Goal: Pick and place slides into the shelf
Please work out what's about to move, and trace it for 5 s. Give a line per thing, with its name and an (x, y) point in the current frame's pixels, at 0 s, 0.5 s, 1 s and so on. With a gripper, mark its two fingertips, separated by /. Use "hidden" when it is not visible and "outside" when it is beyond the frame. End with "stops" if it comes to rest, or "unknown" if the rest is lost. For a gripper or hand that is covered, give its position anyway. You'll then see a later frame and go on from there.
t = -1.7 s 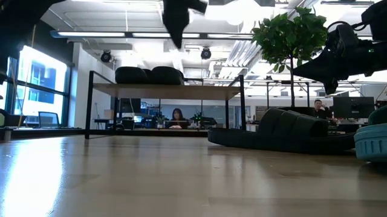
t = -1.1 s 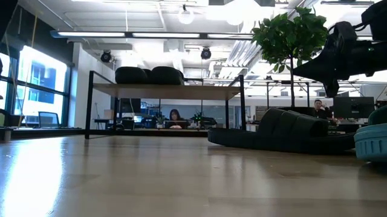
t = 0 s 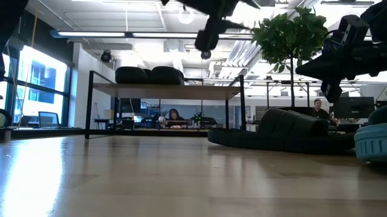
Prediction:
black slide sandal: (285, 134) (285, 134) (285, 134) (285, 134) (285, 134) (286, 134) (287, 134) (287, 134) (287, 132) (293, 90) (245, 35)
robot's left gripper: (255, 30)/(263, 14) (261, 51)/(271, 36) (249, 81)/(260, 72) (258, 97)/(270, 88) (262, 106)/(274, 99) (268, 118)/(281, 110) (280, 117)/(293, 108) (286, 121)/(297, 113) (293, 113)/(294, 112) (301, 68)/(301, 68) (259, 14)/(259, 14)

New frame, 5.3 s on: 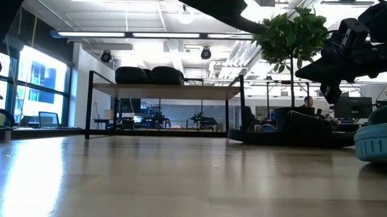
black slide sandal: (213, 5) (183, 16) (155, 35) (134, 88) (135, 113) (145, 125) (148, 132) stops
robot's left gripper: outside outside (191, 27)/(191, 27) (170, 89)/(170, 89) (172, 103)/(172, 103) (176, 111)/(176, 111) (178, 116)/(183, 112) (175, 119)/(191, 107) (172, 102)/(194, 83) (181, 38)/(199, 13) outside

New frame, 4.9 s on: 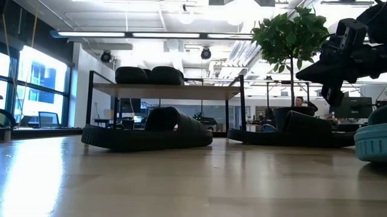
robot's left gripper: outside (248, 35)/(268, 12) (269, 71)/(289, 52) (274, 98)/(295, 82) (285, 101)/(298, 92) (278, 112)/(296, 102) (280, 117)/(304, 104) (280, 122)/(303, 109) (282, 120)/(304, 106) (281, 120)/(304, 107) (289, 122)/(307, 111)
robot's right gripper: (296, 78)/(296, 78) (296, 78)/(296, 78) (306, 78)/(306, 78) (311, 77)/(311, 77) (311, 77)/(311, 77) (311, 78)/(311, 78) (311, 78)/(311, 78) (328, 103)/(328, 103) (331, 122)/(331, 122) (321, 127)/(321, 127) (317, 129)/(317, 129)

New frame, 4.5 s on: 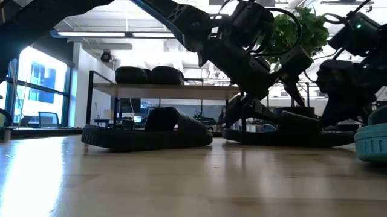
black slide sandal: (290, 132) (288, 132) (287, 132) (291, 120) (299, 77) (298, 39) hidden hidden (102, 19) (57, 70) (52, 114)
robot's left gripper: (281, 120)/(304, 107) (289, 122)/(307, 111) (300, 123)/(308, 117) (313, 112)/(314, 111) (329, 49)/(329, 49) (310, 21)/(310, 21) outside outside (136, 15)/(136, 15) (107, 73)/(107, 73) (98, 114)/(98, 114)
robot's right gripper: (321, 127)/(321, 127) (317, 129)/(317, 129) (317, 129)/(317, 129) (322, 120)/(322, 120) (330, 75)/(330, 75) (335, 53)/(335, 53) (339, 55)/(339, 55) (339, 55)/(339, 55) (340, 54)/(340, 54) stops

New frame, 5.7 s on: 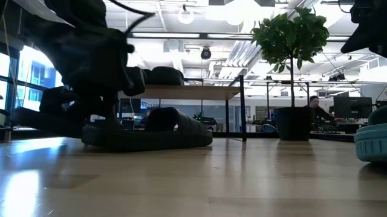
black slide sandal: (70, 123) (82, 123) (94, 128) (94, 128) (94, 128) (94, 128) (94, 128) (94, 128) (94, 128) (94, 128) (101, 128)
robot's left gripper: (114, 116)/(114, 116) (119, 116)/(119, 116) (124, 118)/(134, 115) (122, 116)/(140, 109) (127, 104)/(145, 96) (126, 80)/(144, 73) (121, 21)/(137, 11) outside (77, 73)/(77, 72) (76, 121)/(76, 121) (90, 143)/(90, 143)

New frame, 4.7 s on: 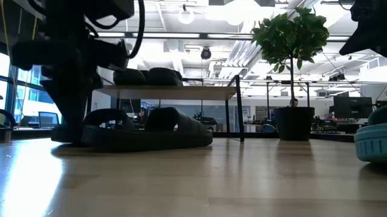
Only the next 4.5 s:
black slide sandal: (94, 128) (105, 128) (114, 128) (119, 128) stops
robot's left gripper: (80, 132)/(80, 132) (98, 145)/(98, 145) (109, 140)/(109, 140) (107, 137)/(107, 137) (108, 136)/(108, 136) (108, 135)/(108, 136) (137, 87)/(138, 86) (165, 52)/(164, 49) (164, 100)/(163, 99) (155, 91)/(155, 91)
robot's right gripper: (340, 55)/(340, 55) (340, 55)/(340, 55) (340, 55)/(340, 55) (340, 55)/(340, 55) (340, 55)/(340, 55) (340, 55)/(340, 55) (340, 55)/(340, 55) (340, 55)/(340, 55) (336, 51)/(336, 51) (292, 68)/(292, 68)

